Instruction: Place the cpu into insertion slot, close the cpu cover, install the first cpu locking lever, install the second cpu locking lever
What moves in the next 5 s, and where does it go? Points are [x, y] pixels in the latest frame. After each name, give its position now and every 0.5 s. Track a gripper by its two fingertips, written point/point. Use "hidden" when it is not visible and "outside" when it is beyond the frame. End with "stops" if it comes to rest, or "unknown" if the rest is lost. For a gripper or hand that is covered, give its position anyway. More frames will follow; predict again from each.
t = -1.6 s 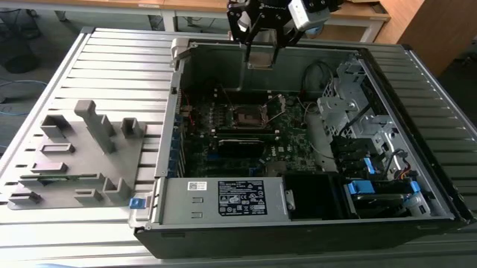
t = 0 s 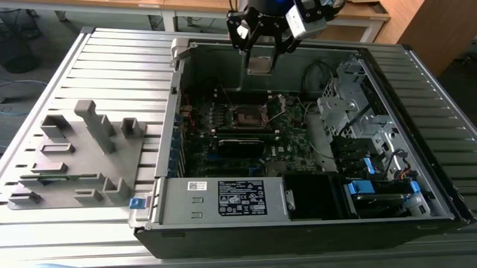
gripper: [270, 66]/[248, 65] [270, 66]/[248, 65] [269, 67]/[248, 66] [269, 68]/[248, 68] [269, 70]/[248, 69] [269, 71]/[248, 70] [269, 71]/[248, 71] [269, 72]/[248, 71] [269, 74]/[248, 72] stops

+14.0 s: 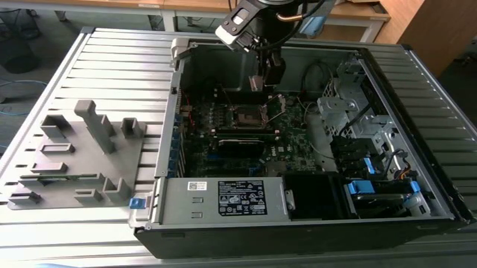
square cpu chip: [259, 83] [258, 83] [257, 84] [256, 86] [256, 87] [256, 89] [255, 90] [255, 92] [255, 94] stops
gripper: [267, 91]/[263, 77] [267, 91]/[264, 77] [266, 91]/[263, 77] [264, 93]/[262, 79] [263, 95]/[261, 81] [263, 96]/[261, 82] [263, 97]/[261, 83] [262, 99]/[260, 85] [262, 100]/[260, 86] [262, 102]/[259, 88] [262, 105]/[258, 91]

